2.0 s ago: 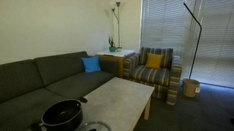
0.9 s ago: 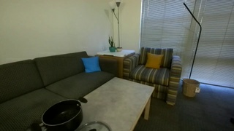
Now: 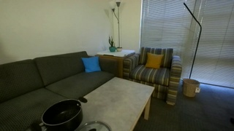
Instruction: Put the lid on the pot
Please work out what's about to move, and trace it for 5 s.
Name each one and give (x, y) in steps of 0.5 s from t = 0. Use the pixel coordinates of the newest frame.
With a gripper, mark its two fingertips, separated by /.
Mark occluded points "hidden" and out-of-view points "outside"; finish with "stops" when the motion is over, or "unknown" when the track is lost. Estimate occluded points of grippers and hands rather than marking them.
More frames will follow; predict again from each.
gripper: outside outside (18, 60)/(1, 51) (26, 62)/(9, 54) (54, 68)/(35, 63) (74, 90)/(56, 84) (82, 104)/(65, 95) (85, 107)/(69, 97) (85, 107)/(69, 97) (92, 106)/(78, 97) (93, 113)/(79, 104)

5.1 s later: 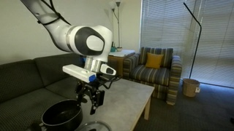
gripper: (93, 113)/(79, 105) (94, 122)/(81, 113) (93, 120)/(81, 111) (81, 128)/(71, 121) outside/(77, 125) (93, 130)/(83, 123) outside/(88, 125) outside/(91, 123) outside/(90, 127) outside/(90, 130) outside

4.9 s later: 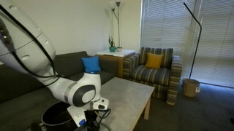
glass lid with black knob: (93, 130) (93, 130) (96, 130) (99, 127) (98, 120) (92, 115) (85, 109) (78, 106) (73, 105) (69, 107) (65, 108)
gripper: outside outside outside/(93, 130) (100, 126)/(96, 124) (97, 116)/(93, 115) (98, 109)/(94, 107) (87, 101)/(83, 100) (80, 98)/(76, 97) (76, 96)/(71, 96) (70, 99)/(66, 99) (68, 102)/(63, 102)

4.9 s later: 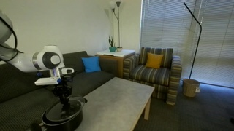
glass lid with black knob: (65, 108) (65, 107) (64, 108) (63, 110) (61, 112) (61, 116) (63, 117) (63, 119) (64, 119) (65, 118) (69, 114)
black pot with two handles: (62, 116) (62, 116) (62, 116) (62, 117) (61, 117) (62, 120) (64, 121) (64, 123) (64, 123) (65, 123) (69, 119)
gripper: (68, 101)/(63, 101) (68, 100)/(63, 100) (67, 101)/(62, 101) (66, 102)/(61, 102) (64, 105)/(59, 104) (64, 108)/(59, 108) (66, 110)/(61, 110) (66, 114)/(61, 114) (71, 116)/(60, 117) (74, 115)/(61, 116) (79, 108)/(67, 108)

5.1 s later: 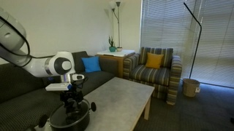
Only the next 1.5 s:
gripper: (80, 107)/(68, 107) (82, 107)/(71, 104) (81, 108)/(70, 104) (79, 104)/(69, 101)

